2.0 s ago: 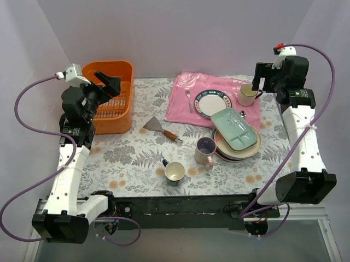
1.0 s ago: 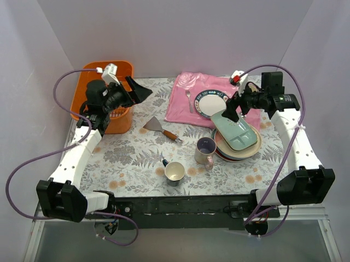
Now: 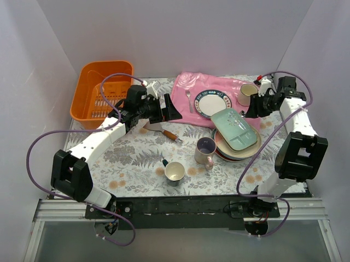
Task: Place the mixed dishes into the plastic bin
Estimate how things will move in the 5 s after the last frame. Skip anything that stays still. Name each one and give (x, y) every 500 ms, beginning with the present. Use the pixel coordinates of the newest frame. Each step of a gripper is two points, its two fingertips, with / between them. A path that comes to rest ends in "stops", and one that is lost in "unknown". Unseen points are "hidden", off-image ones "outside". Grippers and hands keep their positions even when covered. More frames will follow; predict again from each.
robot's left gripper: (168, 120)/(182, 117) (168, 121)/(182, 117) (169, 121)/(183, 118) (169, 121)/(183, 118) (173, 119)/(186, 113) (187, 118)/(198, 111) (201, 119)/(211, 116) (208, 120)/(214, 119) (213, 119)/(214, 119) (213, 117)/(214, 117) (214, 114)/(215, 114)
robot's right gripper: (245, 116)/(250, 115) (243, 117)/(247, 116) (241, 119)/(245, 118) (241, 119)/(242, 119) (242, 118)/(242, 118) (240, 115)/(240, 115) (239, 113)/(239, 113) (238, 112)/(238, 112) (239, 111)/(239, 111) (239, 111)/(240, 111) (236, 115)/(240, 112)

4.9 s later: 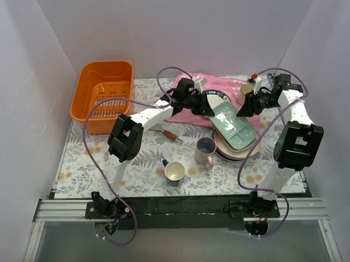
mint green divided rectangular plate: (232, 126) (233, 115) (233, 112) (225, 113) (218, 106) (208, 103) (205, 102) (175, 94) (131, 81) (116, 76) (112, 76)
robot's left gripper: (213, 114)/(214, 114) (213, 106)/(214, 106) (211, 102)/(212, 102) (202, 100)/(206, 99) (190, 96)/(196, 89) (193, 97)/(197, 92) (193, 98)/(194, 98) (168, 96)/(169, 94) (117, 78)/(118, 77) (95, 73)/(95, 71) (94, 81)/(94, 79)
robot's right gripper: (236, 115)/(240, 113) (234, 113)/(239, 110) (232, 104)/(235, 102) (223, 107)/(224, 107) (219, 99)/(219, 99) (208, 96)/(208, 97) (206, 95)/(206, 96) (206, 97)/(207, 96) (212, 100)/(214, 95) (213, 102)/(215, 98) (214, 101)/(217, 96)

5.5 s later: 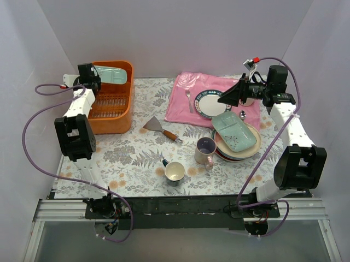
mint green divided rectangular plate: (108, 75) (110, 79) (111, 81) (112, 85) (112, 88) (112, 90) (112, 90) (112, 90) (112, 90) (112, 90) hidden
robot's left gripper: (96, 83)/(97, 81) (100, 87)/(100, 85) (101, 88)/(101, 86) (103, 92)/(103, 87) (103, 99)/(103, 83) (102, 102)/(102, 84) (95, 104)/(96, 85) (92, 103)/(98, 84) (109, 94)/(118, 78) (131, 96)/(139, 84) (135, 95)/(143, 84)
robot's right gripper: (218, 99)/(221, 94) (220, 98)/(225, 93) (221, 98)/(225, 93) (222, 97)/(227, 93) (223, 97)/(227, 93) (223, 99)/(228, 94) (230, 102)/(239, 94) (236, 111)/(249, 104) (240, 117)/(254, 111) (241, 121)/(254, 116) (241, 126)/(250, 124)

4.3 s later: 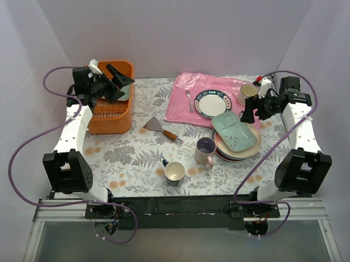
mint green divided rectangular plate: (234, 132) (234, 132) (234, 132) (233, 132) (232, 123) (231, 112) (231, 101) (215, 101) (208, 102) (203, 103) (201, 104)
robot's left gripper: (124, 93)/(133, 80) (134, 94)/(142, 83) (137, 95)/(144, 84) (140, 97)/(147, 86) (143, 99)/(148, 88) (162, 97)/(166, 86) (186, 100)/(193, 90) (189, 104)/(198, 93) (185, 106)/(196, 95) (184, 107)/(196, 96) (184, 108)/(197, 98)
robot's right gripper: (241, 120)/(254, 115) (240, 124)/(251, 120) (241, 129)/(248, 127) (241, 132)/(245, 131) (243, 128)/(243, 128) (246, 117)/(246, 117) (241, 103)/(241, 103) (224, 104)/(224, 104) (217, 105)/(217, 105) (212, 105)/(212, 105) (210, 105)/(210, 105)

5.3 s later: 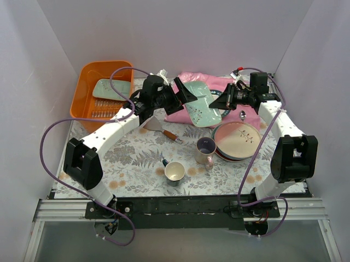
mint green divided rectangular plate: (201, 104) (200, 104) (198, 105) (171, 96) (153, 85) (140, 79) (134, 75) (127, 68) (120, 65) (115, 63) (108, 68)
robot's left gripper: (184, 107)/(197, 98) (190, 105)/(191, 105) (186, 106)/(187, 105) (160, 99)/(161, 98) (143, 90)/(143, 89) (131, 85)/(132, 84) (127, 81)/(127, 80) (121, 75)/(122, 74) (114, 73)/(114, 71) (109, 72)/(109, 70) (101, 77)/(101, 76)
robot's right gripper: (210, 106)/(210, 106) (210, 105)/(210, 105) (208, 104)/(211, 104) (209, 103)/(212, 100) (214, 103)/(217, 98) (215, 104)/(219, 99) (218, 104)/(222, 99) (219, 104)/(223, 100) (220, 104)/(224, 99) stops

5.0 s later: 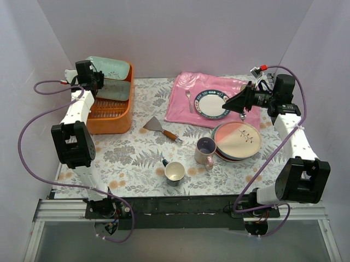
mint green divided rectangular plate: (108, 68) (109, 76) (110, 79) (112, 83) (112, 85) (112, 86) stops
robot's left gripper: (102, 77)/(102, 75) (102, 84)/(102, 83) (103, 87)/(103, 86) (104, 89)/(104, 88) (106, 92)/(106, 91) (106, 93)/(106, 91) (106, 92)/(106, 87) (107, 99)/(108, 88) (107, 104)/(108, 88) (98, 97)/(100, 79) (88, 96)/(94, 78)
robot's right gripper: (222, 105)/(226, 101) (223, 104)/(227, 100) (225, 104)/(228, 100) (225, 103)/(229, 99) (226, 103)/(230, 99) (227, 103)/(231, 99) (227, 102)/(231, 99) (227, 102)/(231, 99) (227, 103)/(231, 99) (228, 104)/(233, 99) (232, 104)/(239, 95)

